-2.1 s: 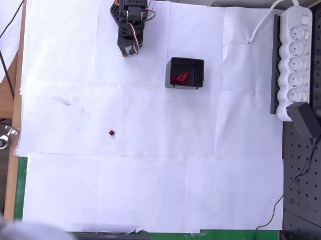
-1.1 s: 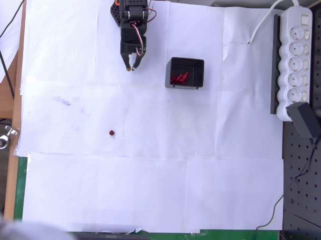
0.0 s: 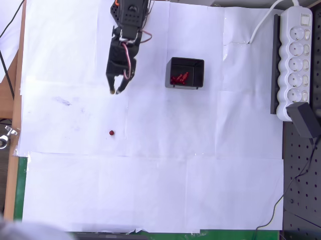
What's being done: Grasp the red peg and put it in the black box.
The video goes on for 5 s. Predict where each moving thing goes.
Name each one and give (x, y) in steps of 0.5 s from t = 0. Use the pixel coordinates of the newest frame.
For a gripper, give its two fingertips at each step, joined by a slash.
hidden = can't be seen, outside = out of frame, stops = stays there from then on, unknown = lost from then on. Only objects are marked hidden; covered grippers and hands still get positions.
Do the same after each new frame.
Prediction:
black robot gripper: (112, 92)/(117, 93) (112, 100)/(117, 101) (112, 108)/(117, 109) (109, 113)/(123, 113) (104, 117)/(131, 117) (103, 122)/(138, 121) (106, 128)/(140, 126) (106, 130)/(140, 128) (105, 132)/(139, 130) (104, 134)/(138, 132) (104, 134)/(135, 134)

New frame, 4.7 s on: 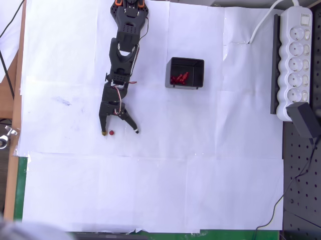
red peg: (112, 133) (112, 133) (112, 133) (107, 130) (102, 127) (99, 122) (101, 114) (114, 101) (140, 88) (164, 78) (188, 68)
black robot gripper: (104, 134)/(137, 133) (104, 134)/(133, 134) (104, 134)/(124, 137) (100, 131)/(115, 134) (96, 128)/(105, 130) (94, 124)/(100, 126) (96, 115)/(102, 117) (110, 101)/(116, 102) (136, 88)/(143, 89) (160, 79)/(167, 79) (184, 69)/(192, 68)

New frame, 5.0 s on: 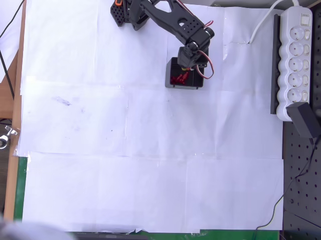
black robot gripper: (184, 69)/(192, 68) (169, 68)/(179, 67) (155, 67)/(167, 66) (136, 71)/(143, 71) (131, 68)/(136, 68) (129, 63)/(134, 63) (127, 58)/(131, 58) stops

